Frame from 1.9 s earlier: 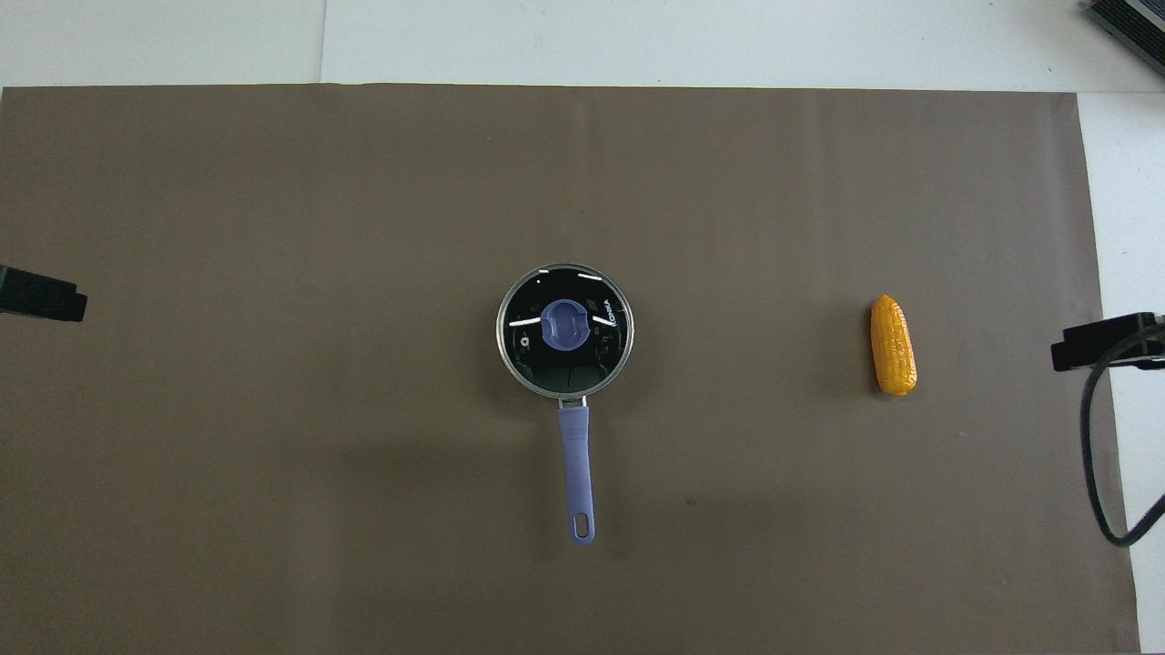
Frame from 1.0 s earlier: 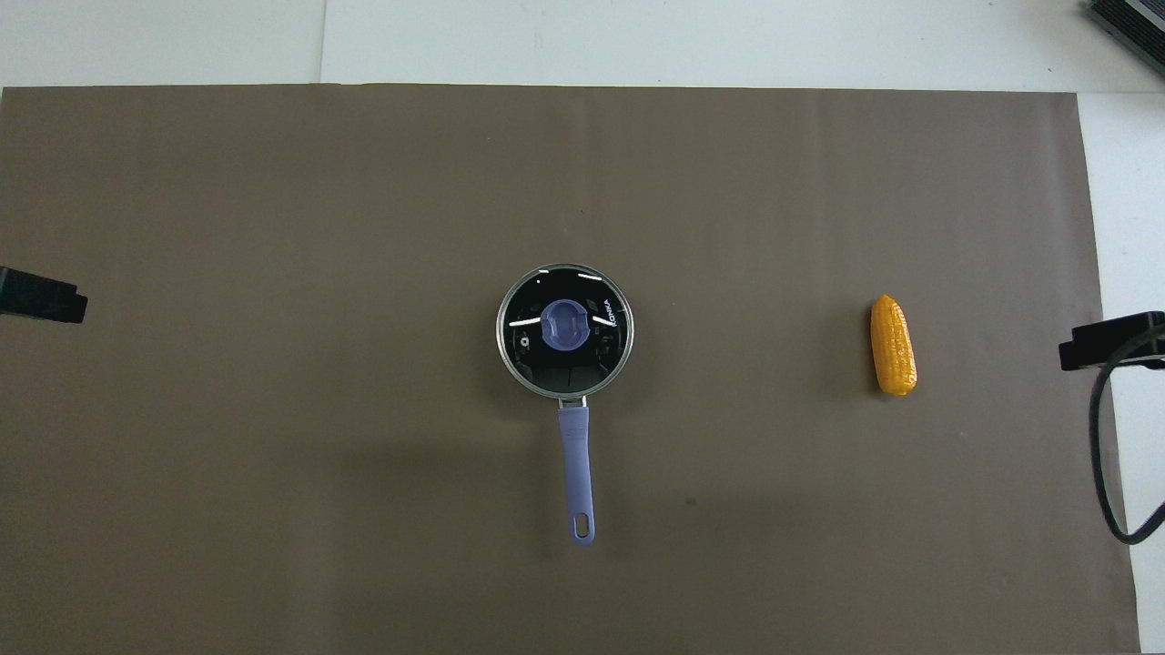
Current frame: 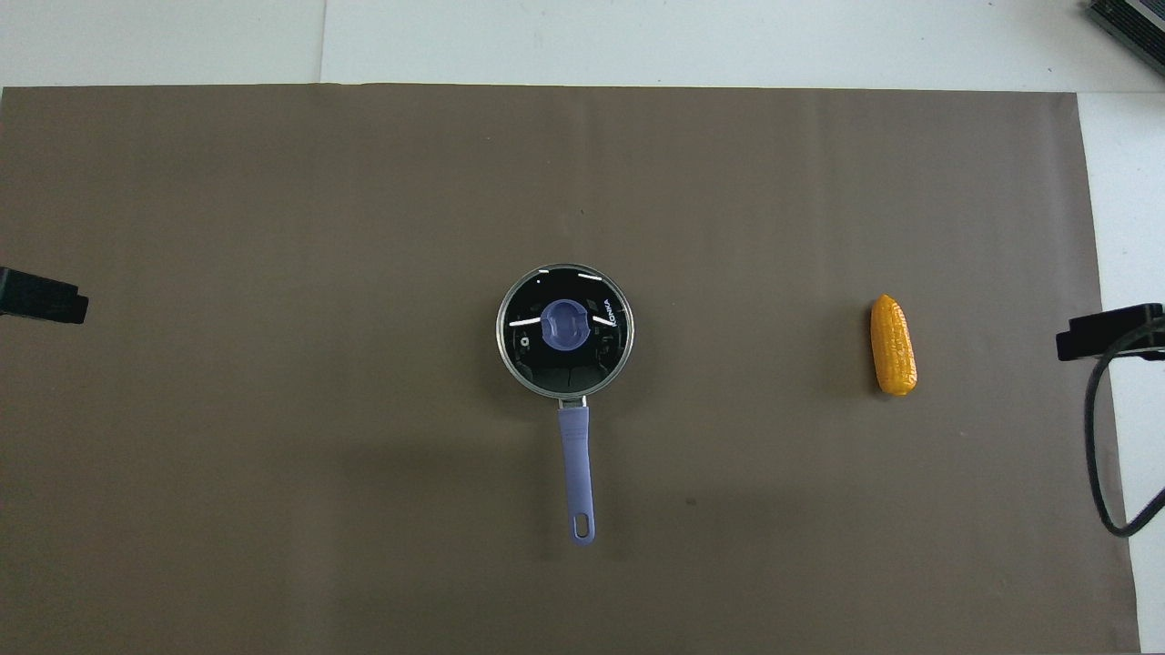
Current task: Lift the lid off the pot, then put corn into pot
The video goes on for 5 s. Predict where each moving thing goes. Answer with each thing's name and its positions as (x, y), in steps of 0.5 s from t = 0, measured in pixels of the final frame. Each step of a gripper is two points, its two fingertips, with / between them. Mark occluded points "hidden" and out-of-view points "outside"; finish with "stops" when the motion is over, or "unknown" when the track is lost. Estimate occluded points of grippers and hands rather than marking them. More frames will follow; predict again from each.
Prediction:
robot's left gripper: (70, 308)/outside (88, 307)/outside (219, 309)/(115, 288) (395, 327)/(302, 310) (504, 348)/(419, 336) (578, 350)/(502, 342) (603, 338)/(531, 335) (598, 321)/(527, 320) (593, 319)/(529, 318) (578, 319)/(542, 318) (576, 318)/(543, 317)

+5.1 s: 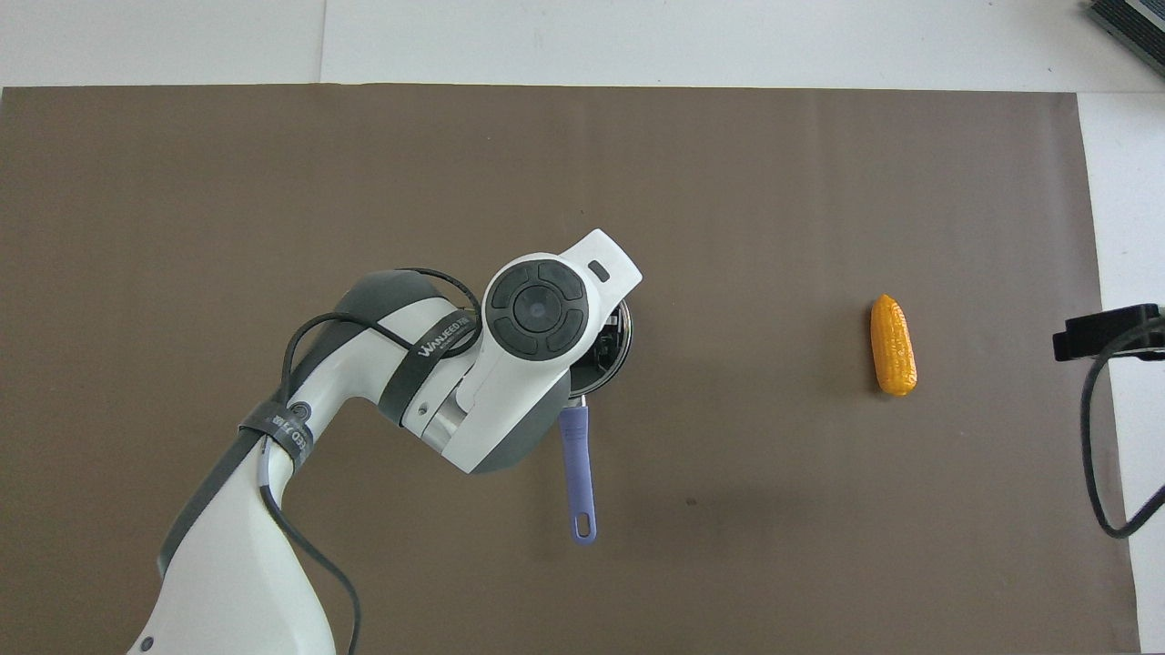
glass lid with blue knob: (564, 327) (554, 317) (469, 290) (375, 271) (273, 275) (223, 282) (224, 287) (233, 291) stops
yellow corn cob: (894, 346) (894, 346) (894, 346) (894, 346) (894, 346) (894, 346) (894, 346) (894, 346) (893, 346) (895, 341) (897, 315)
robot's left gripper: (575, 316)/(543, 315) (567, 304)/(533, 302) (495, 268)/(459, 268) (381, 250)/(346, 249) (275, 267)/(242, 263) (218, 274)/(187, 269) (235, 277)/(206, 272) (243, 283)/(214, 277) (251, 282)/(198, 273) (210, 269)/(137, 254) (103, 272)/(4, 253)
robot's right gripper: outside/(1062, 346) outside/(1062, 346) outside/(1062, 346) outside/(1062, 346) outside/(1062, 346) outside/(1065, 346) (1111, 311)/(1012, 312) (954, 285)/(883, 288) (922, 333)/(860, 335) (905, 337)/(866, 340) (917, 303)/(889, 305)

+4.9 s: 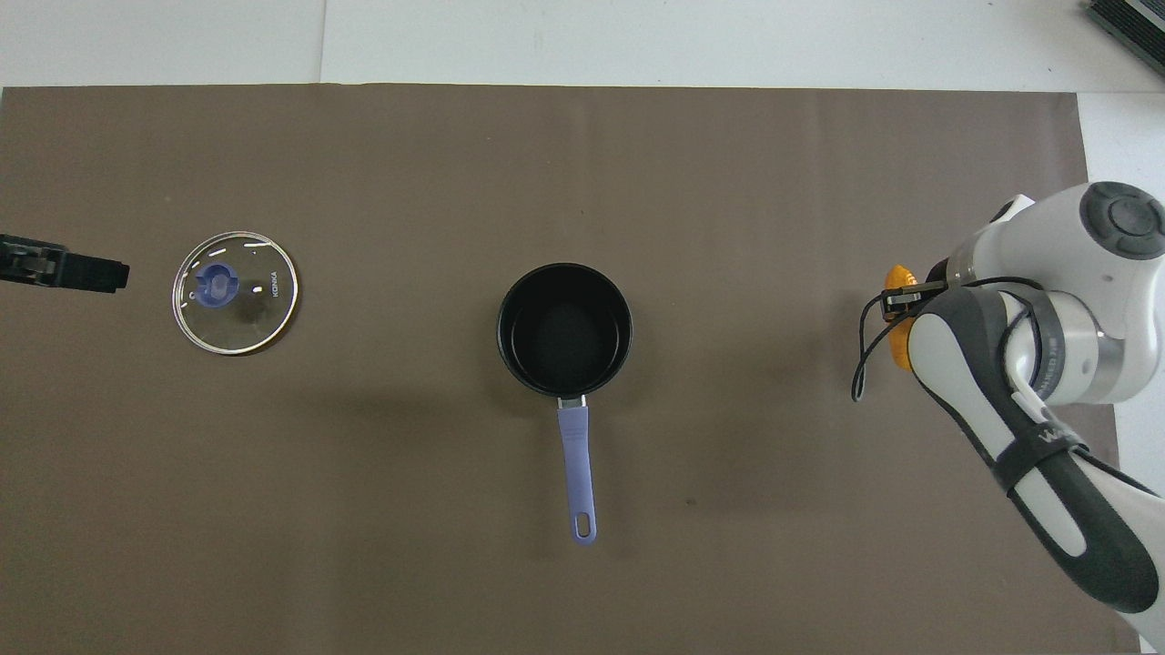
yellow corn cob: (906, 320) (832, 289) (683, 302) (579, 311) (566, 317) (562, 324) (560, 331) stops
robot's left gripper: (118, 274)/(23, 256) (38, 288)/outside (58, 304)/outside (50, 313)/outside (56, 311)/outside (64, 312)/outside (59, 313)/outside stops
robot's right gripper: (913, 312)/(885, 314) (835, 281)/(804, 282) (695, 306)/(664, 301) (583, 312)/(555, 304) (585, 318)/(557, 311) (588, 327)/(561, 321) (581, 335)/(553, 330) (578, 336)/(550, 331) (590, 339)/(528, 329) (610, 323)/(538, 310) (773, 260)/(689, 244)

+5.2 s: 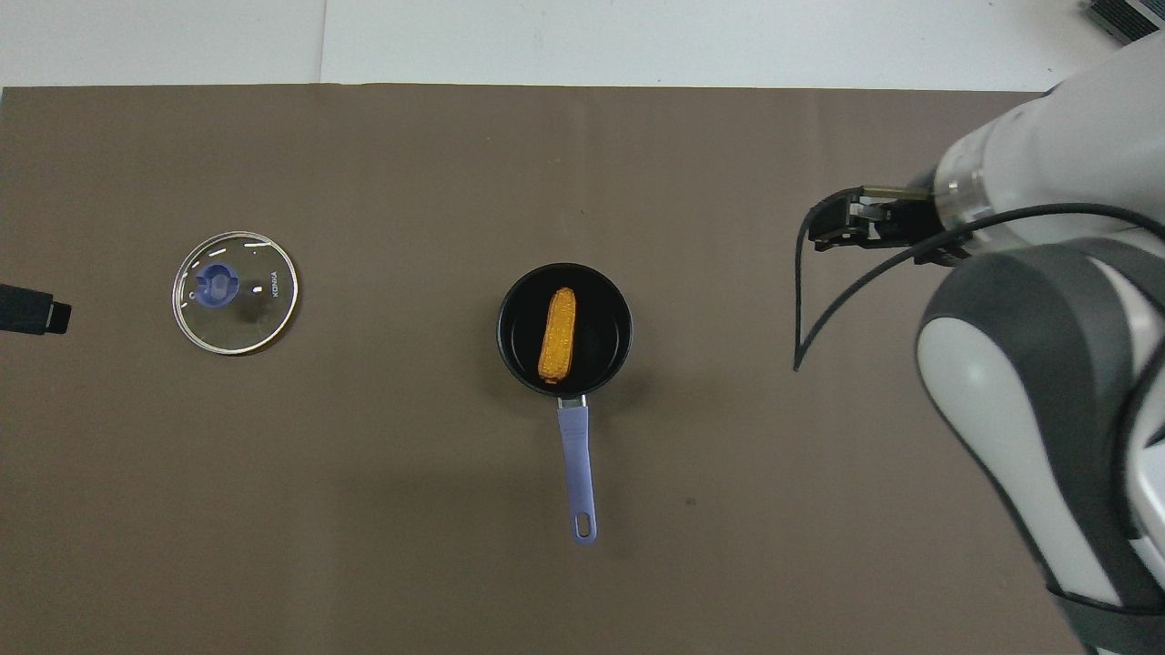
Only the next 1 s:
robot's right gripper: (909, 252)/(819, 241) (1084, 305)/(984, 297) (1121, 320)/(1018, 311)

